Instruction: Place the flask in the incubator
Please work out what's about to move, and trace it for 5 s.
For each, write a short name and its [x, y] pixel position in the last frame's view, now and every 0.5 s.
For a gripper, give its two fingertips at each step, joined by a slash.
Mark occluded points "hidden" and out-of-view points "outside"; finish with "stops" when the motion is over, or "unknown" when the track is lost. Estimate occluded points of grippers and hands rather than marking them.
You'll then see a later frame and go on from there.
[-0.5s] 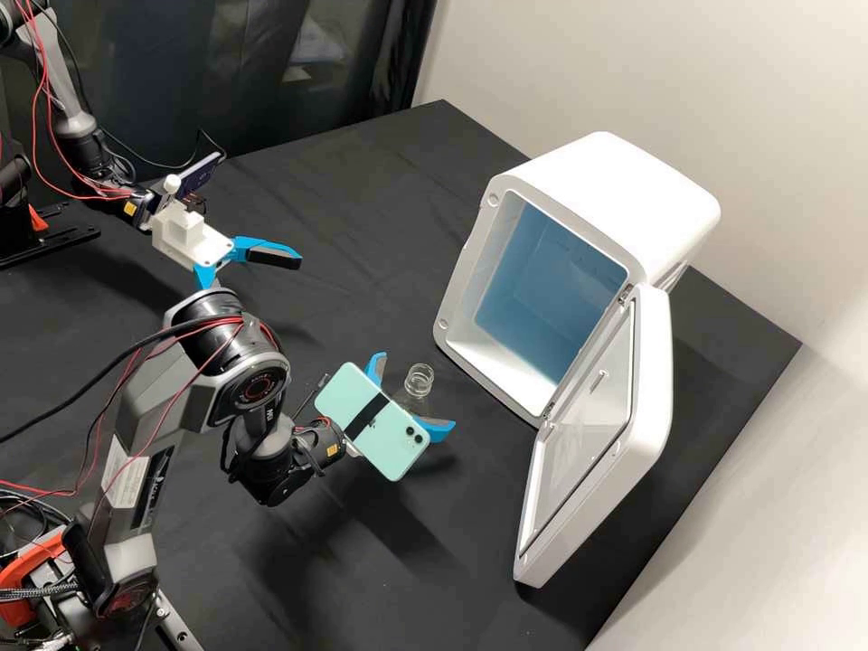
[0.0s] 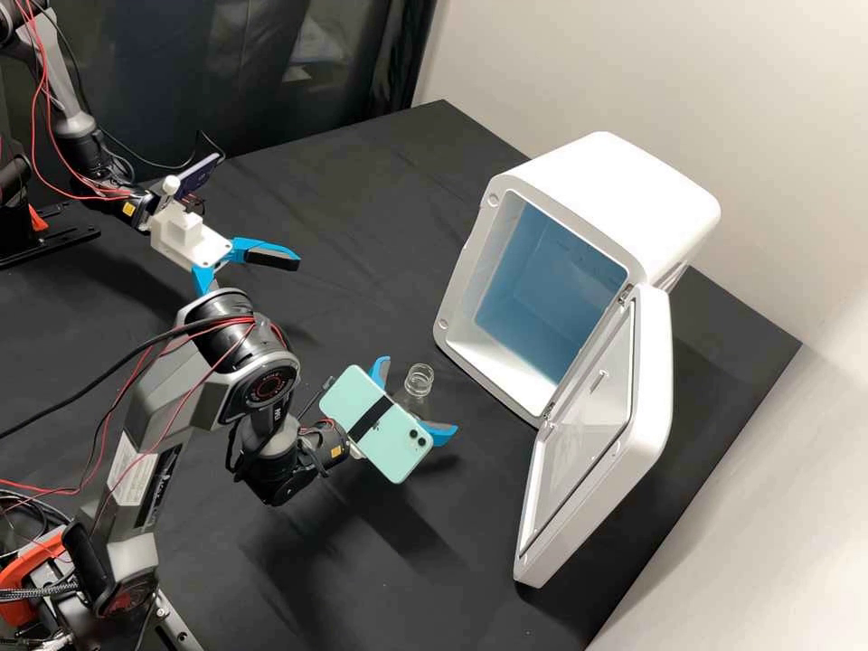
clear glass flask: [412, 403] [412, 403] [412, 403] [412, 402] [412, 402] [426, 415] [442, 412] [457, 378] [475, 357] [494, 338] [513, 319]
robot's right gripper: [442, 422]/[407, 383] [442, 425]/[408, 385] [446, 425]/[412, 385] [448, 428]/[415, 388] [475, 445]/[444, 397] [503, 383]/[470, 338] [559, 346]/[529, 304] [554, 329]/[524, 294] [554, 349]/[524, 317] [565, 367]/[521, 319] [560, 374]/[514, 327]

